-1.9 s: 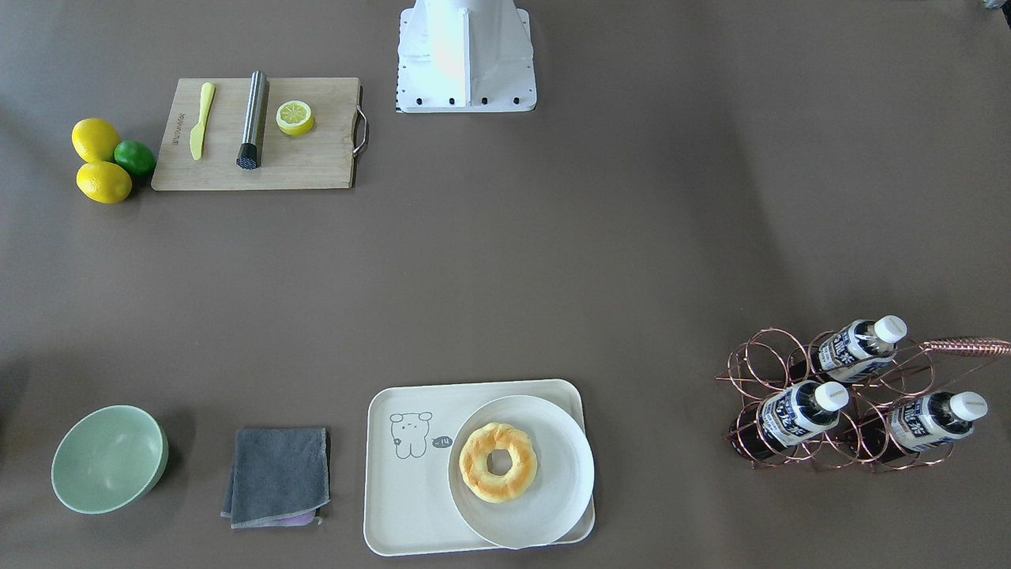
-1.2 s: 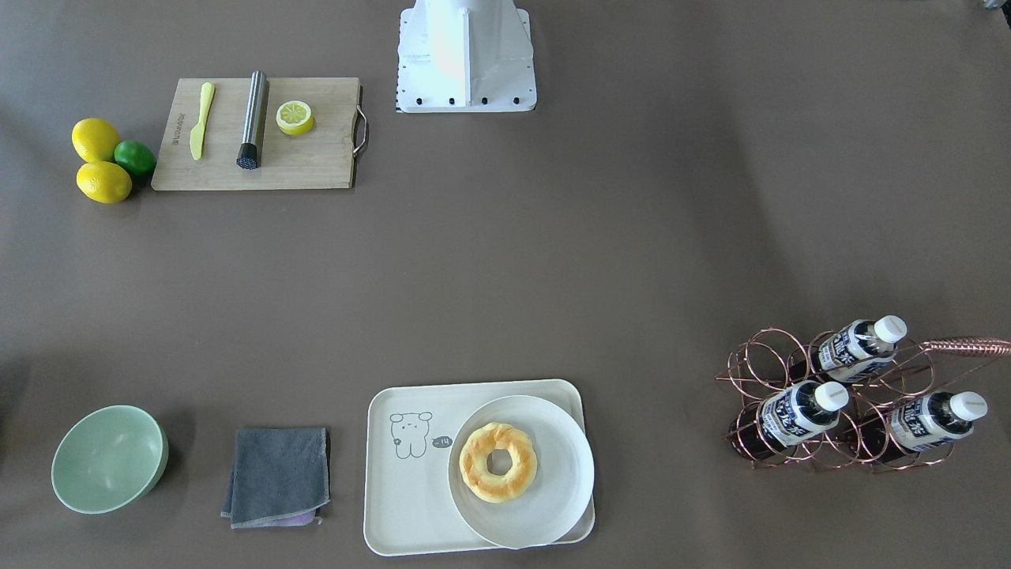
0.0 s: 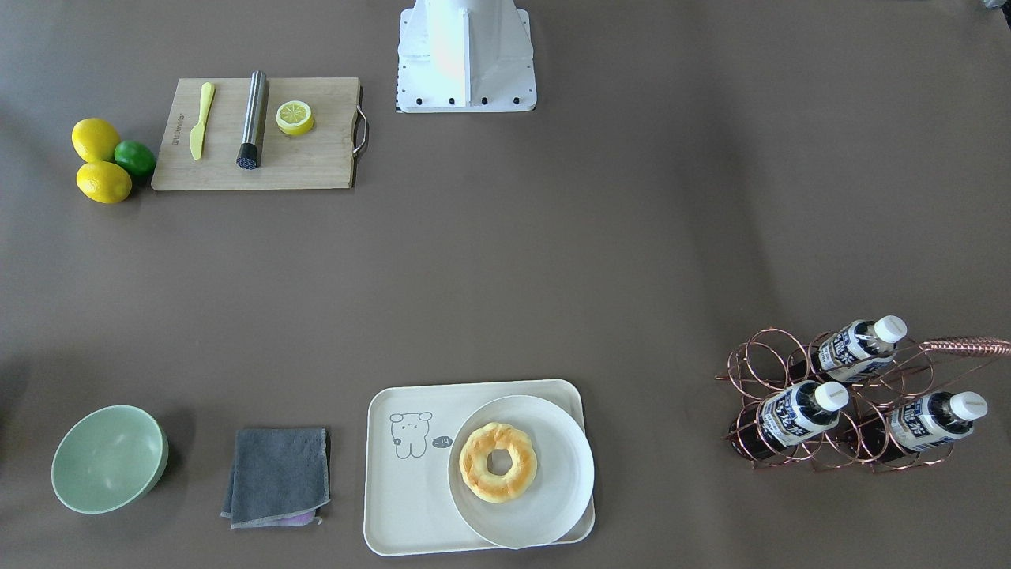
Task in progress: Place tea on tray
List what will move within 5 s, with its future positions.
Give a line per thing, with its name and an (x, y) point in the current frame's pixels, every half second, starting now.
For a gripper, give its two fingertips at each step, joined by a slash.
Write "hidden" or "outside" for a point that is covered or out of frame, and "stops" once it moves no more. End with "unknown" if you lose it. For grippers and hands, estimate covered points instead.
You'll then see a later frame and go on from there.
robot's left gripper: outside outside outside (1008, 275)/(937, 261) (957, 308)/(883, 300) (938, 330)/(864, 321) (931, 347)/(862, 337) (927, 347)/(861, 337) (924, 345)/(860, 335) (917, 344)/(860, 335) (899, 343)/(873, 339)

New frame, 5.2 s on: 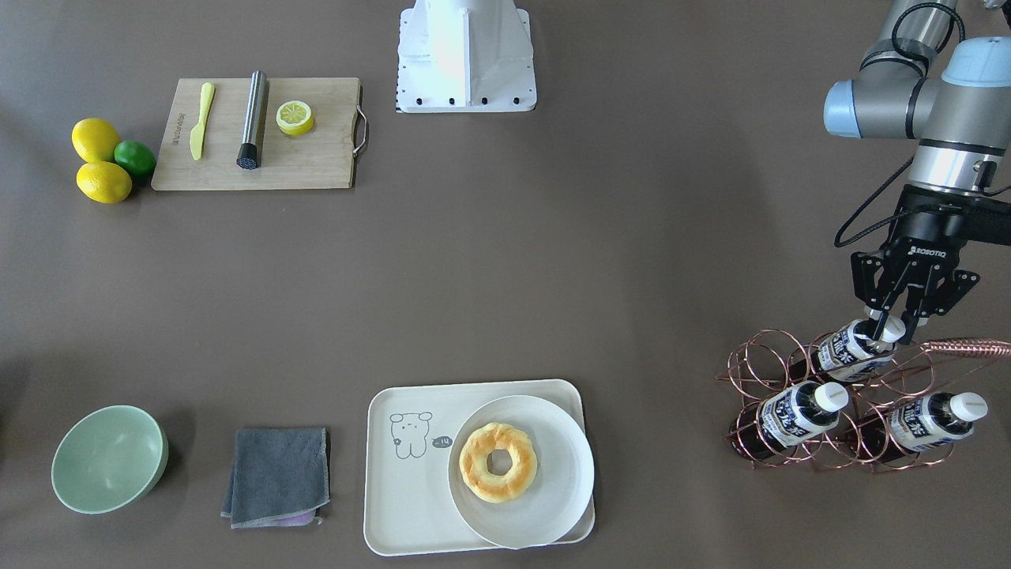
dark tea bottle with white cap: (844, 352) (869, 323) (894, 293) (808, 278) (705, 265) (623, 253) (566, 244) (508, 235) (484, 234) (491, 239) (491, 239)
robot's left gripper: (902, 341)/(876, 337) (925, 328)/(897, 323) (976, 281)/(945, 274) (893, 238)/(863, 228) (688, 235)/(661, 223) (519, 213)/(497, 202) (486, 206)/(465, 196) (481, 202)/(460, 192) (483, 204)/(462, 194) (495, 209)/(462, 194) (543, 216)/(479, 191)

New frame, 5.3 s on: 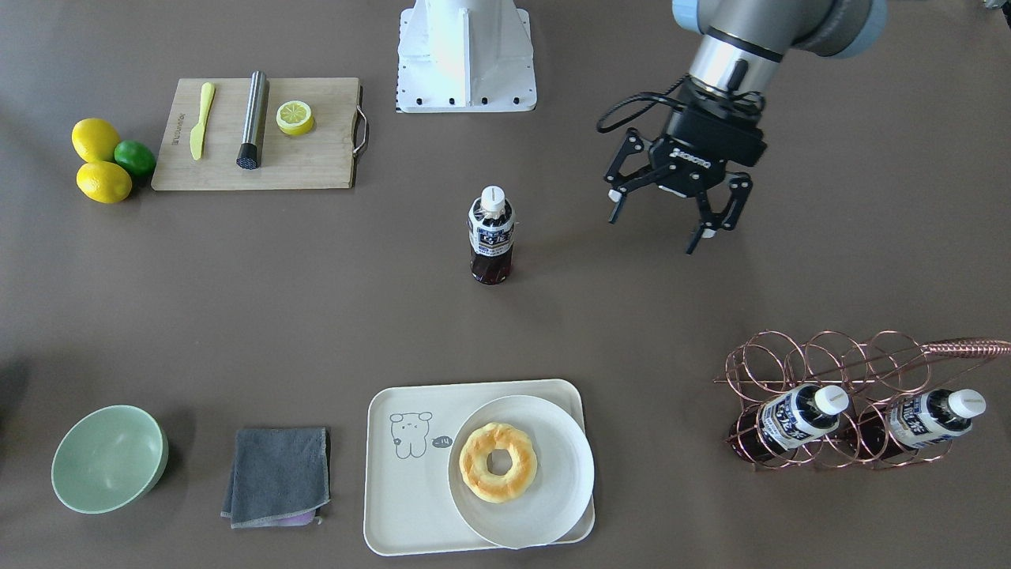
robot's left gripper: (665, 248)/(597, 219) (842, 246)/(777, 232) outside/(952, 218) outside/(998, 188) outside/(992, 183) stops
robot's right gripper: outside outside outside outside (94, 226)/(19, 259) (332, 220)/(261, 244) (468, 177)/(396, 185) (515, 178)/(448, 179) (523, 189)/(462, 189) (525, 200)/(471, 201) (517, 203)/(475, 204)

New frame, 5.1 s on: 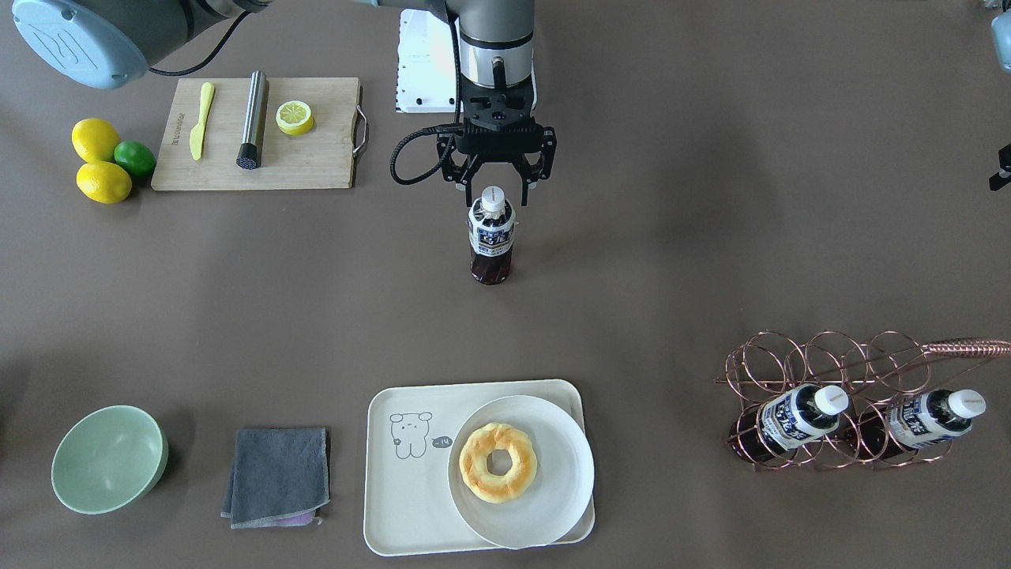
dark tea bottle with white cap: (491, 239) (466, 272) (442, 306) (421, 343) (410, 385) (399, 428) (399, 447) stops
robot's right gripper: (514, 203)/(479, 204) (508, 205)/(484, 206) (468, 252)/(442, 253) (396, 374)/(367, 374) (378, 429)/(349, 429) (392, 425)/(363, 424) (398, 433)/(370, 433) (405, 430)/(375, 430) (436, 421)/(356, 422) (346, 380)/(258, 386) (108, 278)/(16, 292)

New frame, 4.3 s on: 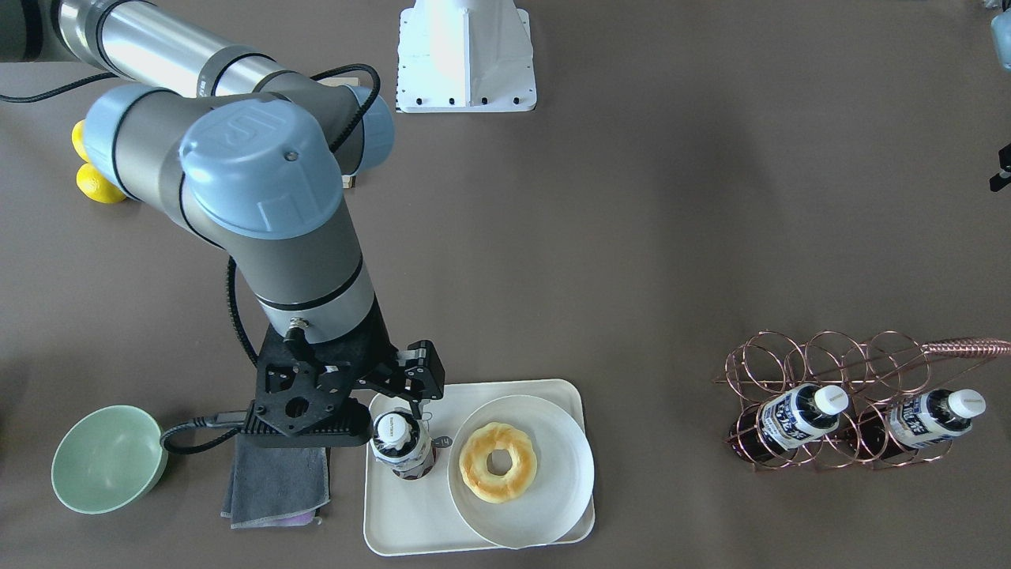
robot's right gripper: (413, 409)/(328, 412) (215, 322)/(124, 334) outside outside outside outside outside stops

